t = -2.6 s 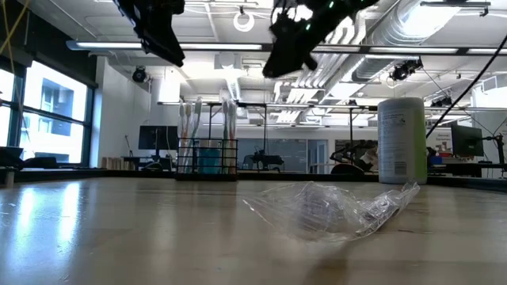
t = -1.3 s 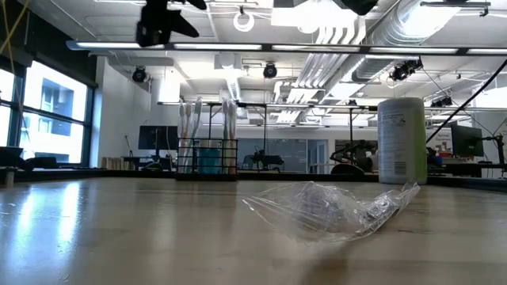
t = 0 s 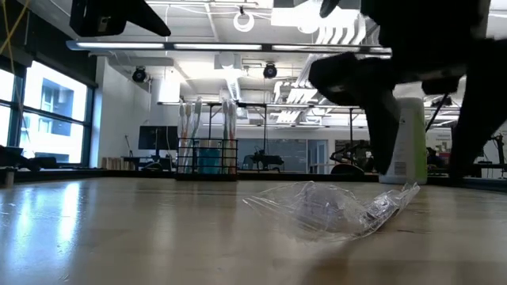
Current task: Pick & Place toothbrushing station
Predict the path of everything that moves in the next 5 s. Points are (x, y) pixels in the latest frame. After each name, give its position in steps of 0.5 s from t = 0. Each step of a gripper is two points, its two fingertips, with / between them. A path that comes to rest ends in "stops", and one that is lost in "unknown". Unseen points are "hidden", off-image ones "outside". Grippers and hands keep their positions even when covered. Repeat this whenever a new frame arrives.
toothbrush in clear plastic wrapper: (333, 211) (327, 207) (338, 183) (352, 101) (356, 18) hidden hidden hidden hidden hidden hidden
robot's left gripper: (169, 37)/(184, 4) (174, 31)/outside (182, 30)/outside (196, 36)/(213, 9) (234, 34)/(250, 10) outside outside outside outside outside outside
robot's right gripper: (444, 179)/(382, 172) (421, 251)/(370, 238) (391, 226)/(388, 225) (383, 103)/(382, 103) outside outside outside outside outside stops

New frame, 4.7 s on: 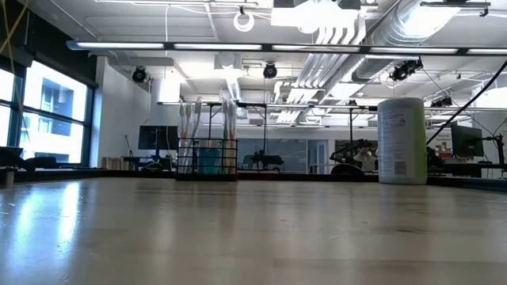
toothbrush in clear plastic wrapper: hidden (309, 2) (264, 11) (193, 67) (179, 95) (189, 105) (193, 118) (190, 133) (188, 140) stops
robot's left gripper: outside outside outside (203, 43)/(203, 42) (188, 75)/(188, 75) (199, 85)/(199, 85) (204, 98)/(204, 98) (199, 116)/(200, 116) (196, 125)/(196, 125) (197, 125)/(200, 124) (190, 107)/(197, 105)

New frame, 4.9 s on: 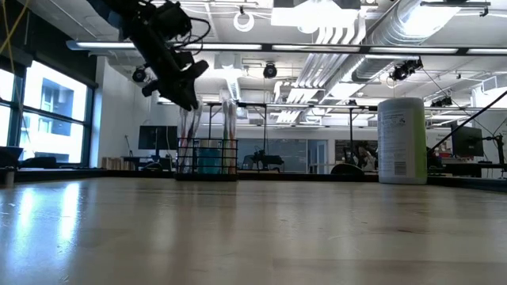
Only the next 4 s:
robot's left gripper: (191, 110)/(197, 108) (185, 83)/(185, 83) (174, 63)/(174, 63) (153, 69)/(153, 69) (142, 86)/(142, 86) (139, 96)/(139, 96) (140, 96)/(140, 96) (140, 103)/(140, 103) (141, 109)/(141, 109)
robot's right gripper: outside outside outside outside (393, 32)/(393, 32) (392, 53)/(392, 53) (397, 81)/(397, 81) stops

